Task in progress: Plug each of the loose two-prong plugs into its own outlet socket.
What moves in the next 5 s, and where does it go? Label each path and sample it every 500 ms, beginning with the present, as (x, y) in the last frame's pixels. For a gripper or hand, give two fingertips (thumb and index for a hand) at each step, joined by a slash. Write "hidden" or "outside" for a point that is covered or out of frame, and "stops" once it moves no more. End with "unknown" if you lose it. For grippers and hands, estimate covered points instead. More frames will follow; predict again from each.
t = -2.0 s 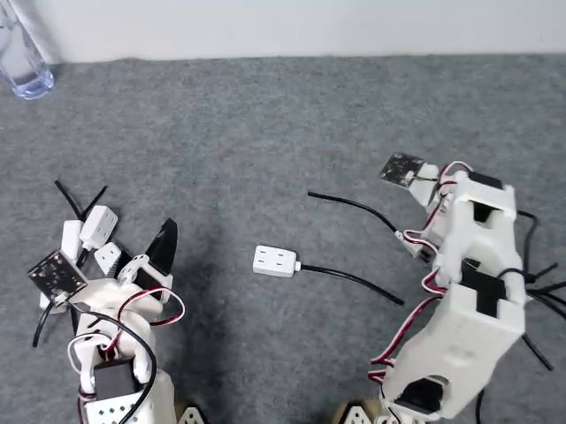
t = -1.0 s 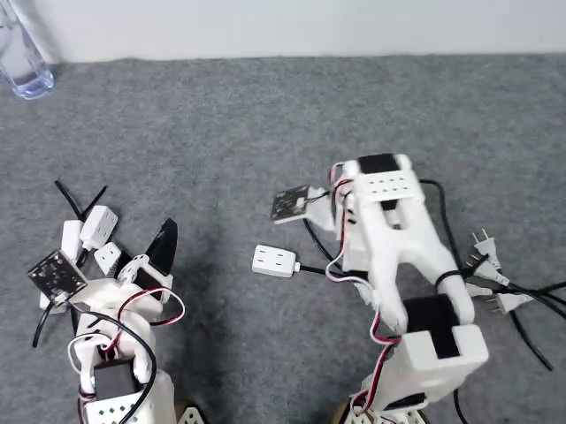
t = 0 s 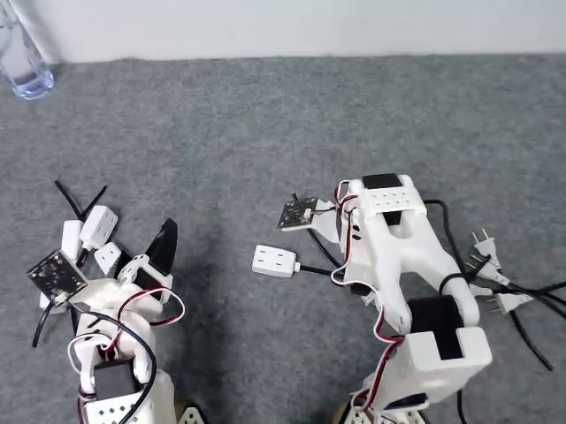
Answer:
white two-prong plug with black cord: (347, 271) (343, 269) (342, 255) (351, 231) (358, 220) (357, 221) (369, 218) (398, 212) (417, 211) (399, 223) (396, 224)
right gripper: (370, 277)/(359, 295) (368, 284)/(360, 299) (371, 264)/(362, 276) (380, 249)/(368, 256) (386, 245)/(370, 249) (384, 247)/(367, 255) (389, 245)/(371, 253) (403, 234)/(389, 233) (411, 227)/(398, 218) (397, 235)/(380, 222) (401, 232)/(379, 222)

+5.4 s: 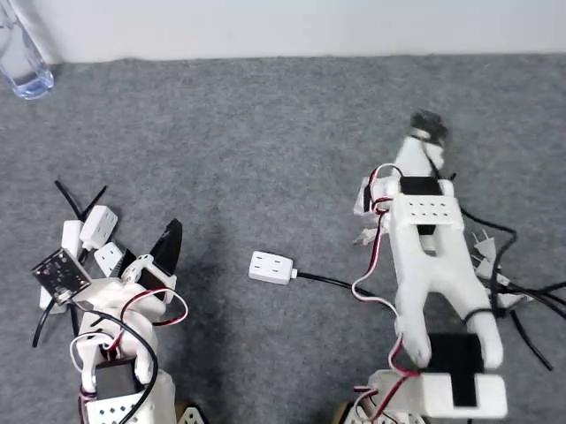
white two-prong plug with black cord: (394, 224) (394, 224) (394, 224) (394, 224) (394, 224) (399, 231) (403, 236) (403, 236) (404, 238) (405, 244) (402, 252)
right gripper: (405, 231)/(378, 221) (402, 228)/(389, 247) (394, 226)/(393, 254) (386, 221)/(386, 247) (381, 224)/(381, 249) (385, 233)/(386, 261) (389, 240)/(391, 269) (388, 241)/(389, 269) (384, 243)/(386, 267) (382, 246)/(383, 264) (374, 248)/(376, 264)

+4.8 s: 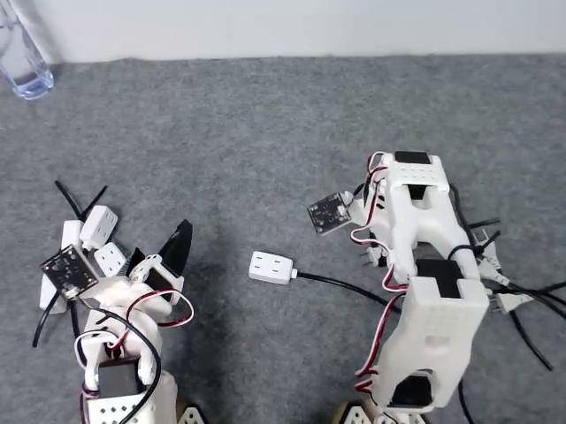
white two-prong plug with black cord: (407, 247) (394, 252) (352, 263) (318, 269) (309, 265) (308, 260) (311, 259) (315, 259) hidden hidden hidden
left gripper: (138, 248)/(187, 221) (142, 248)/(191, 221) (174, 241)/(222, 221) (207, 239)/(250, 230) (223, 242)/(263, 240) (226, 243)/(268, 238) (227, 243)/(271, 237) (228, 246)/(275, 238) (184, 251)/(230, 231) (111, 252)/(153, 216) (101, 252)/(140, 220)
right gripper: (381, 247)/(383, 264) (368, 242)/(368, 257) (333, 252)/(329, 267) (299, 260)/(294, 275) (288, 256)/(282, 271) (289, 253)/(283, 268) (292, 252)/(286, 267) (299, 247)/(294, 262) (305, 237)/(300, 252) (298, 233)/(293, 248) (282, 241)/(277, 256)

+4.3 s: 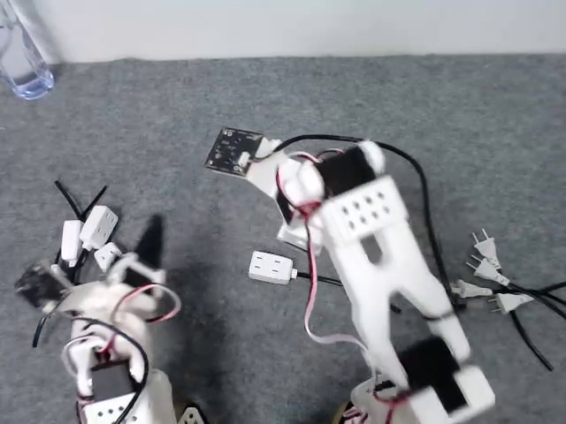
white outlet socket with black cord: (288, 272) (287, 271) (286, 271) (286, 270) (286, 270) (286, 270) (286, 270) (285, 270) (285, 269) hidden (364, 95)
white two-prong plug with black cord: hidden hidden hidden hidden hidden hidden hidden hidden (281, 247) (330, 223) (378, 166)
left gripper: (115, 252)/(158, 215) (105, 252)/(145, 218) (95, 252)/(132, 222) (88, 253)/(125, 224) stops
right gripper: (305, 230)/(300, 245) (288, 238)/(283, 253) (272, 246)/(267, 261) (261, 251)/(257, 266) (258, 253)/(254, 269) (257, 255)/(253, 271) (257, 258)/(253, 275) (257, 259)/(258, 280) (257, 260)/(263, 285) (293, 231)/(296, 254) (336, 150)/(335, 152)

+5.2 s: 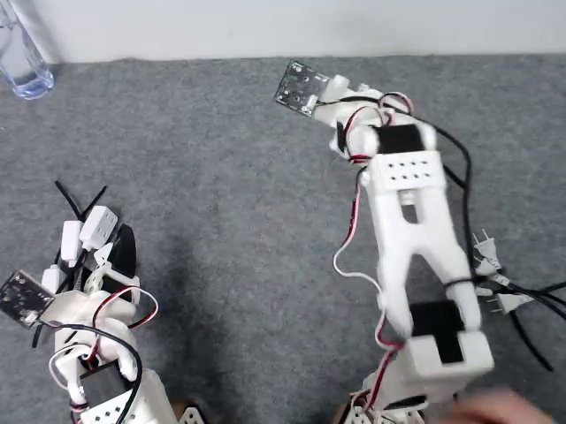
white outlet socket with black cord: (364, 95) (353, 96) (342, 97) (343, 93) (331, 106) (324, 113) stops
white two-prong plug with black cord: (394, 137) (371, 136) (349, 135) (344, 134) (334, 146) (328, 153) stops
left gripper: (88, 253)/(125, 224) (91, 254)/(132, 225) (93, 255)/(138, 225) stops
right gripper: (352, 106)/(350, 94) (339, 105)/(341, 88) (326, 104)/(333, 83) (331, 94)/(337, 81) (338, 67)/(343, 71) outside outside outside outside outside outside
human hand: (433, 422)/(456, 407) (393, 416)/(424, 386) (353, 410)/(392, 365) (385, 422)/(424, 387) (465, 422)/(487, 405) outside outside outside outside outside outside

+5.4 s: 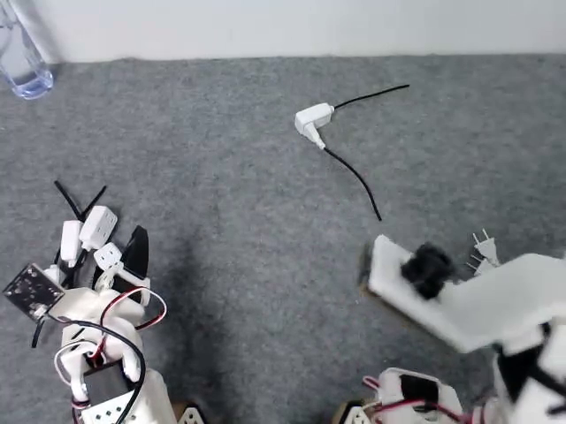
left gripper: (94, 256)/(141, 226) (94, 256)/(141, 226) (94, 256)/(141, 226) (94, 256)/(141, 226) (94, 256)/(141, 226) (86, 271)/(130, 244) (61, 286)/(99, 258) (36, 296)/(69, 266) (29, 285)/(65, 251) (36, 268)/(73, 233) (53, 252)/(88, 221)
right gripper: outside outside (535, 199)/(524, 184) (435, 249)/(417, 251) (387, 288)/(371, 293) (367, 298)/(354, 305) (363, 300)/(351, 307) stops

